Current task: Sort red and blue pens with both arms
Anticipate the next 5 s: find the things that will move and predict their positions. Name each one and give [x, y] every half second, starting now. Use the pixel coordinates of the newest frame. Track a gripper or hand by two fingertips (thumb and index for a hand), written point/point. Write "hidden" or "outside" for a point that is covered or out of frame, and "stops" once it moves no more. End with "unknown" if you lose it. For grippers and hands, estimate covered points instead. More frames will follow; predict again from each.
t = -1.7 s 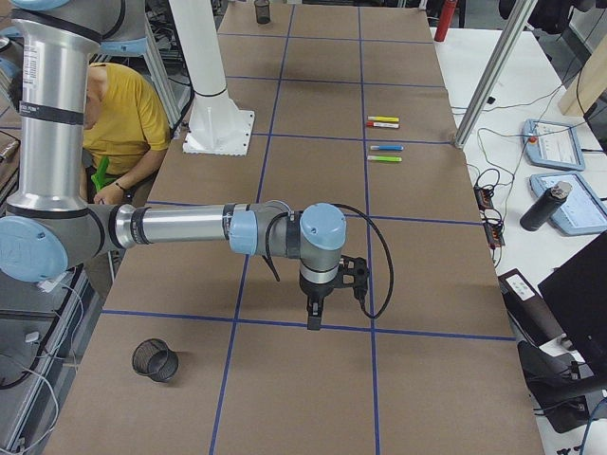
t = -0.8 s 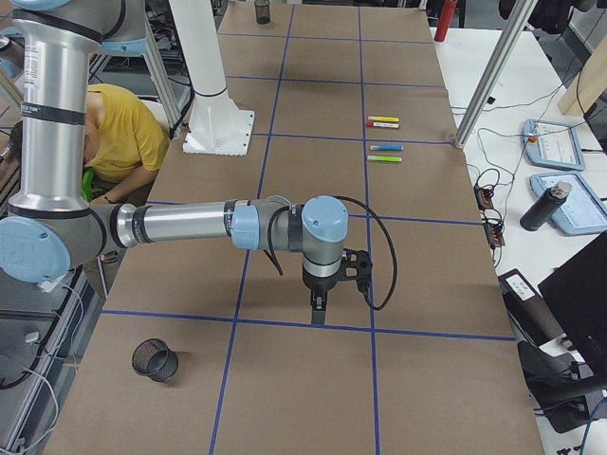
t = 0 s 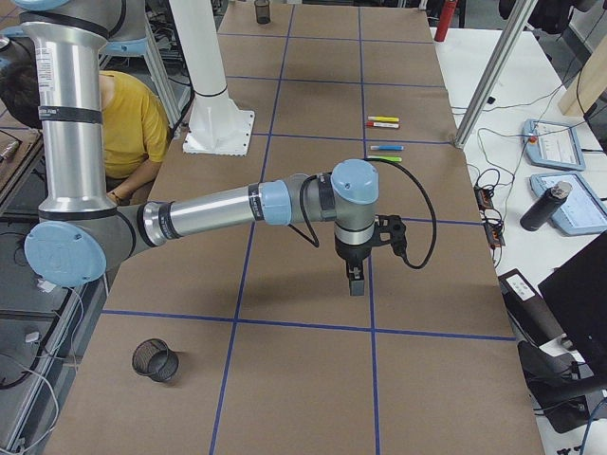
hand on the left: outside outside [86, 243]/[82, 249] [87, 245]/[83, 253] [87, 249]/[83, 259] [87, 251]/[83, 261] [86, 250]/[82, 259] [86, 247]/[82, 256] [86, 243]/[83, 252] [88, 233]/[86, 241] [92, 217]/[89, 224]
hand on the right: [102, 199]/[103, 207] outside outside outside outside [87, 233]/[85, 241] [87, 237]/[85, 246] [87, 231]/[86, 240] [86, 221]/[86, 231] outside outside
robot's left gripper: outside [383, 10]/[378, 16] [387, 50]/[378, 58] [385, 75]/[379, 84] [373, 99]/[371, 109] [371, 114]/[371, 124] [372, 119]/[371, 126] [371, 119]/[370, 126] [370, 120]/[369, 127] stops
robot's right gripper: [352, 260]/[357, 292] [370, 252]/[378, 283] [377, 230]/[386, 257] [381, 222]/[391, 248] stops

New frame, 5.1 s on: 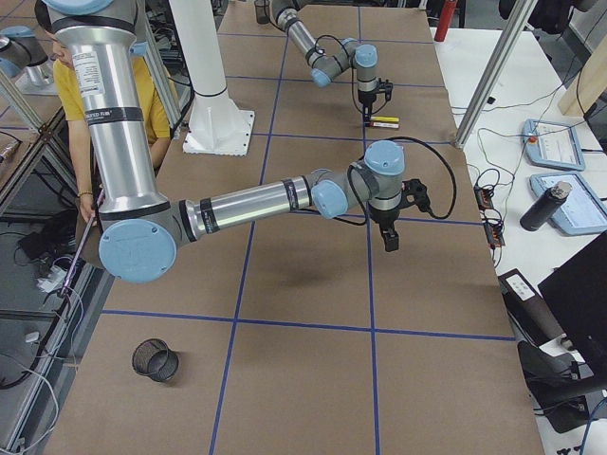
red and white pen: [382, 124] [384, 115] [385, 105] [385, 91] [382, 55] [378, 18] hidden hidden hidden hidden hidden
robot's left gripper: [368, 124]/[367, 127] [368, 124]/[368, 126] [372, 116]/[371, 118] [371, 90]/[370, 92] [369, 54]/[368, 56] [364, 15]/[363, 17] outside outside outside outside outside

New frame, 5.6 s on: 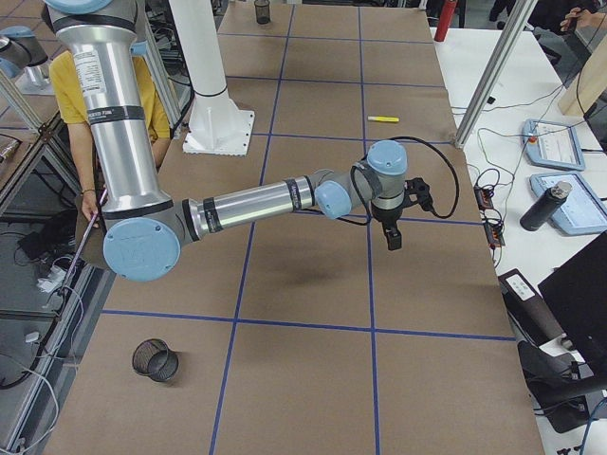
hand on the left: [97, 213]/[94, 224] [95, 215]/[91, 226] [92, 216]/[89, 227] [92, 220]/[88, 231] [93, 226]/[89, 236] [96, 228]/[93, 238] [100, 227]/[98, 236] [100, 227]/[97, 237] [100, 228]/[96, 237] [91, 210]/[86, 217] [63, 145]/[53, 144]
robot's right gripper: [382, 222]/[392, 248] [383, 221]/[393, 247] [383, 220]/[393, 246] [383, 220]/[393, 245] [384, 219]/[394, 245] [384, 221]/[394, 246] [384, 223]/[394, 248] [383, 222]/[393, 248] [385, 192]/[389, 216] [387, 162]/[387, 183] [392, 139]/[391, 157]

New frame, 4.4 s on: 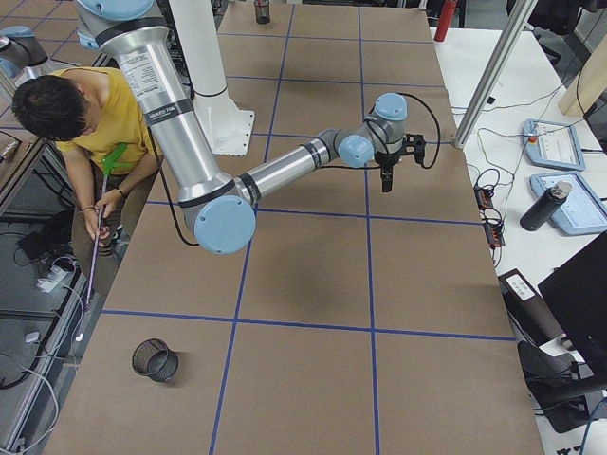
blue pen: hidden [386, 148] [386, 148] [386, 148] [386, 148] [386, 148] [386, 148] [386, 148] [388, 145] [392, 138] [396, 130]
hand on the left: [100, 228]/[96, 238] [67, 157]/[57, 157] [65, 129]/[56, 125] [68, 107]/[60, 101] [71, 85]/[64, 76] [72, 79]/[66, 70] [80, 93]/[77, 88] [93, 116]/[94, 118] [101, 140]/[104, 147] [101, 167]/[103, 176] [102, 193]/[102, 205]
hand on the right: [98, 204]/[102, 216] [97, 202]/[102, 214] [97, 199]/[102, 211] [97, 196]/[103, 208] stops
robot's right gripper: [385, 169]/[386, 191] [392, 145]/[391, 164] [390, 126]/[390, 142] [386, 122]/[386, 137] [374, 132]/[376, 146] [372, 138]/[373, 150] [371, 144]/[372, 152] [372, 147]/[372, 154] [370, 148]/[370, 152] [370, 147]/[370, 150] [377, 134]/[377, 137]

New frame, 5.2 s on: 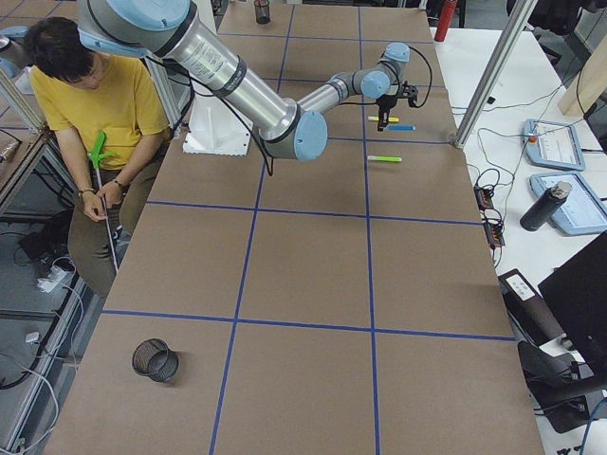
blue pen: [397, 127] [398, 130] [394, 169] [389, 214] [360, 253] [286, 283] [212, 313] [151, 339] [135, 355] [138, 359] [138, 360]
robot's right gripper: [379, 129]/[379, 132] [377, 130]/[378, 133] [382, 160]/[383, 164] [380, 214]/[382, 218] [334, 276]/[338, 281] [252, 322]/[257, 326] [167, 342]/[170, 348] [114, 349]/[116, 355] [96, 371]/[99, 377] [100, 379]/[104, 386] [99, 380]/[103, 386]

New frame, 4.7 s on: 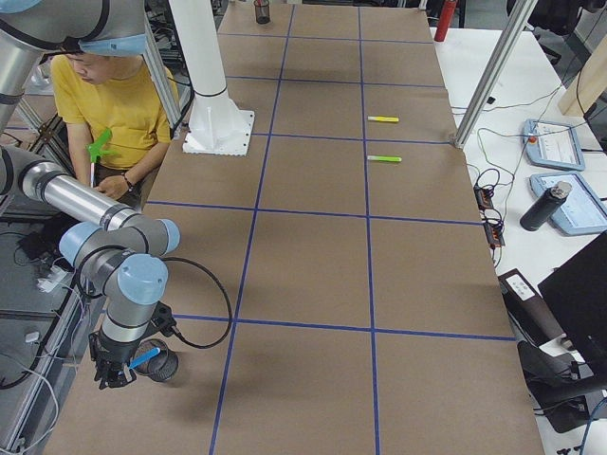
hand on the right: [98, 187]/[102, 196] [99, 188]/[105, 197] [101, 191]/[107, 199] [104, 194]/[110, 202] stops
robot's right gripper: [100, 380]/[104, 386] [99, 378]/[103, 385] [100, 376]/[103, 383] [101, 376]/[104, 382] [99, 370]/[107, 387] [101, 364]/[115, 393] [140, 364]/[156, 398] [200, 350]/[211, 386] [279, 308]/[285, 343] [321, 276]/[322, 309] [328, 269]/[330, 300]

